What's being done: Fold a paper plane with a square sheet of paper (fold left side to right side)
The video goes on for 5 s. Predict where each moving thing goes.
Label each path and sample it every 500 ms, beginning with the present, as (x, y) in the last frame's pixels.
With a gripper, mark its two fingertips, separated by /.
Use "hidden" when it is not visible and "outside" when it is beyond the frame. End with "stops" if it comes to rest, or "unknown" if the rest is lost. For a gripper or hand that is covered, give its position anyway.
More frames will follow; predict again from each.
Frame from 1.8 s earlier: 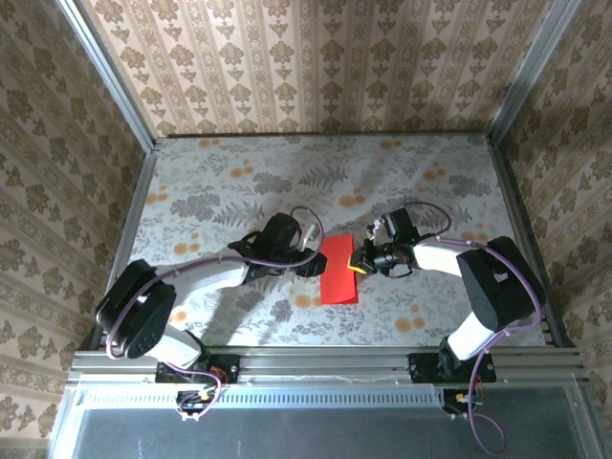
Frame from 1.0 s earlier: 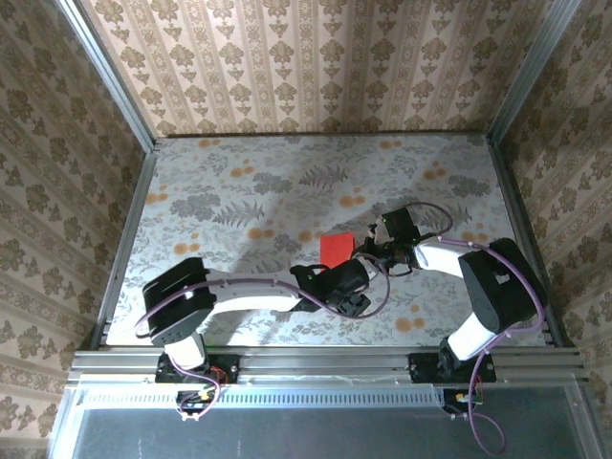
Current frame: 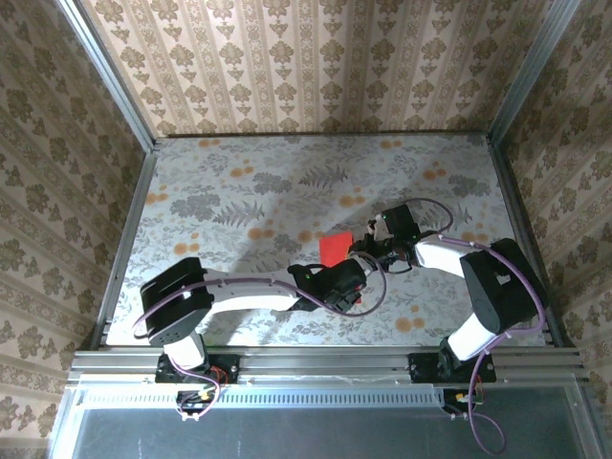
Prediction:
robot's left gripper: (348, 289)/(348, 289) (342, 285)/(342, 285) (343, 279)/(343, 279) (340, 278)/(340, 278) (332, 278)/(332, 278) (327, 277)/(327, 277) (323, 277)/(323, 277) stops
robot's right gripper: (347, 258)/(351, 261) (362, 250)/(365, 252) (355, 285)/(356, 285) (354, 290)/(354, 290) (352, 290)/(353, 290) stops

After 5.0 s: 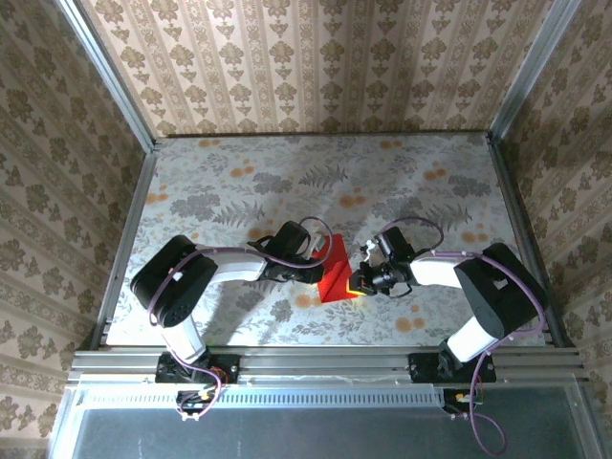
robot's left gripper: (322, 275)/(322, 275) (323, 275)/(323, 275) (323, 276)/(323, 276) (324, 276)/(324, 276) (321, 274)/(324, 275) (320, 263)/(320, 263) (327, 287)/(327, 287) (327, 292)/(327, 292) (325, 297)/(325, 297) (325, 298)/(325, 298) (322, 301)/(322, 301)
robot's right gripper: (349, 288)/(349, 289) (339, 278)/(340, 278) (330, 276)/(331, 276) (334, 282)/(335, 282) (334, 283)/(335, 283) (332, 281)/(332, 281) stops

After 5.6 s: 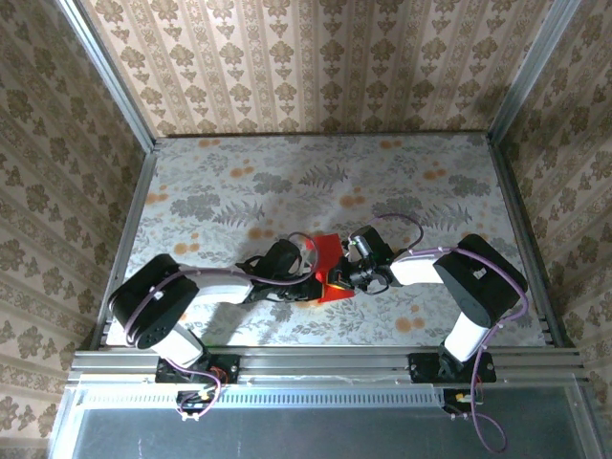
robot's right gripper: (328, 281)/(329, 282) (328, 281)/(329, 282) (328, 280)/(328, 280) (324, 286)/(324, 286) (326, 284)/(327, 284) (336, 271)/(337, 271) (346, 258)/(346, 258) (337, 258)/(337, 259) (337, 270)/(338, 270) stops

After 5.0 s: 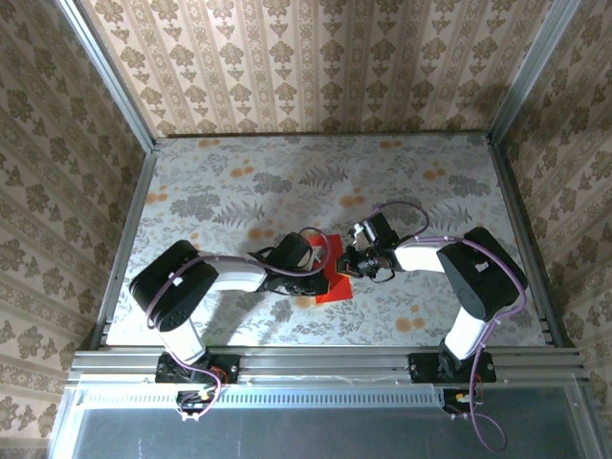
red paper sheet: (330, 269) (331, 269) (331, 269) (332, 270) (332, 270) (332, 270) (332, 269) (331, 267) (331, 267) (331, 265) (336, 247)
robot's left gripper: (328, 291)/(328, 291) (319, 300)/(319, 300) (304, 279)/(310, 279) (311, 272)/(318, 271) (315, 273)/(317, 273) (317, 270)/(321, 270) (320, 270)/(321, 270) (318, 267)/(318, 267) (317, 266)/(317, 266) (310, 272)/(315, 272) (290, 245)/(307, 248)
robot's right gripper: (339, 270)/(339, 270) (339, 271)/(340, 271) (340, 271)/(340, 271) (340, 271)/(340, 271) (340, 271)/(340, 271) (340, 271)/(340, 271) (340, 271)/(340, 271) (341, 256)/(347, 258) (336, 266)/(344, 270) (332, 268)/(333, 269) (341, 242)/(341, 242)

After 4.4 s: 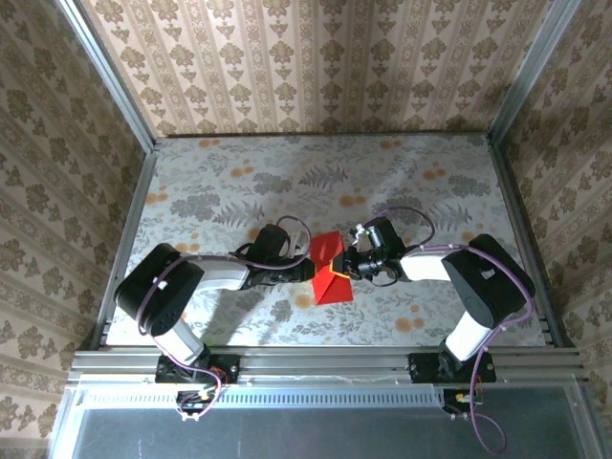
red paper sheet: (331, 267) (334, 257) (340, 223) (337, 218) (331, 221) (322, 227) (315, 240) (307, 254) (303, 266) (318, 266) (324, 264)
robot's left gripper: (313, 272)/(316, 271) (296, 251)/(312, 253) (287, 236)/(301, 240) (320, 240)/(328, 247) (319, 235)/(322, 237) (310, 238)/(310, 238) (288, 243)/(288, 243) (284, 258)/(284, 258) (310, 273)/(310, 273) (327, 272)/(330, 272) (334, 267)/(346, 266)
robot's right gripper: (331, 268)/(334, 269) (337, 251)/(337, 251) (349, 223)/(349, 223) (339, 226)/(339, 226) (338, 227)/(339, 227) (355, 226)/(362, 226) (384, 242)/(403, 246) (394, 241)/(414, 246) (388, 246)/(407, 251) (380, 250)/(399, 255) (374, 253)/(391, 257)

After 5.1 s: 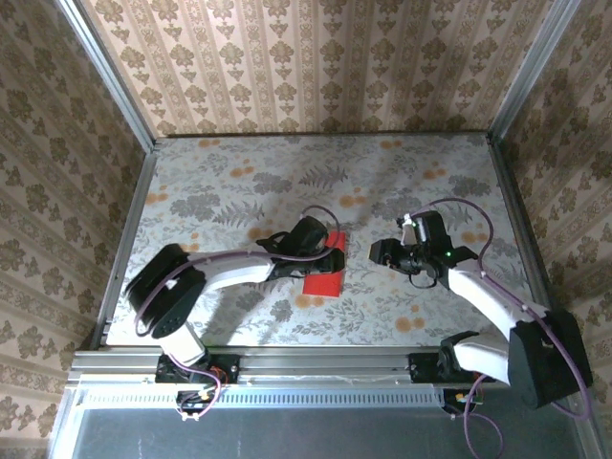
red paper sheet: (325, 264) (324, 263) (324, 263) (323, 263) (324, 263) (322, 261) (315, 257) (308, 257) stops
robot's left gripper: (330, 263)/(342, 262) (293, 255)/(306, 253) (294, 263)/(306, 261) (302, 269)/(313, 267) (306, 269)/(313, 267) (310, 265)/(310, 265) (305, 260)/(305, 260) (302, 263)/(302, 263) (303, 264)/(303, 264) (303, 264)/(303, 264) (295, 266)/(300, 263)
robot's right gripper: (371, 253)/(384, 258) (344, 258)/(344, 258) (338, 265)/(339, 265) (337, 265)/(337, 265) (337, 265)/(337, 265) (336, 265)/(337, 265) (329, 264)/(339, 261) (315, 302)/(333, 281) (305, 295)/(321, 273) (309, 287)/(317, 277) (313, 281)/(314, 281)

